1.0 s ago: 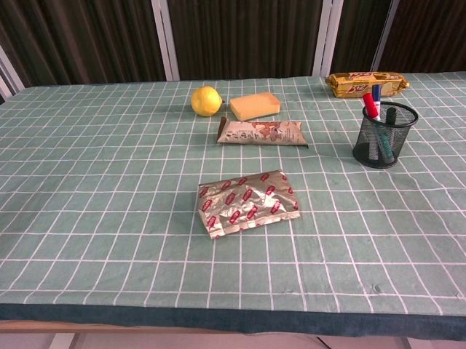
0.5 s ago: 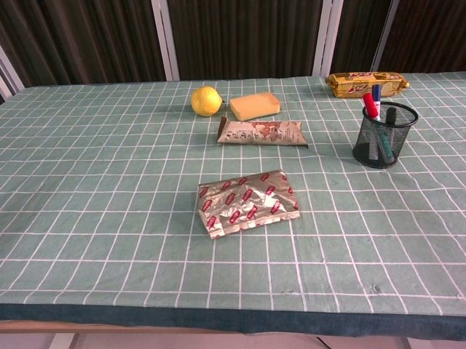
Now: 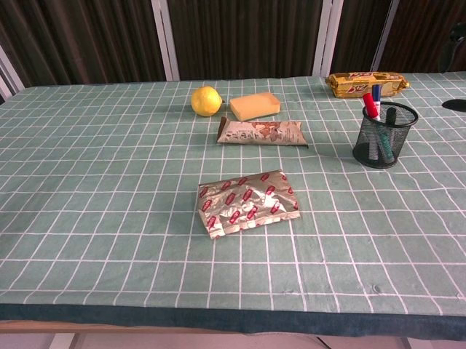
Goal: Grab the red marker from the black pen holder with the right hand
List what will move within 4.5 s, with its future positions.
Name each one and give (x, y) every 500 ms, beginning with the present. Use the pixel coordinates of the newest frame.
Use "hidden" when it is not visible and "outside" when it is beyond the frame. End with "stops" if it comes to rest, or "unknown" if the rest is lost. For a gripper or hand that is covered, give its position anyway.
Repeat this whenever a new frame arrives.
white marker with black cap: (387, 133) (387, 133) (387, 133) (386, 133) (386, 133) (386, 131) (388, 121) (383, 99) (403, 150) (430, 182)
robot's right hand: outside (444, 91) (433, 104) (422, 105) (418, 110) (417, 112) (421, 101) (431, 58) (451, 130) (436, 179)

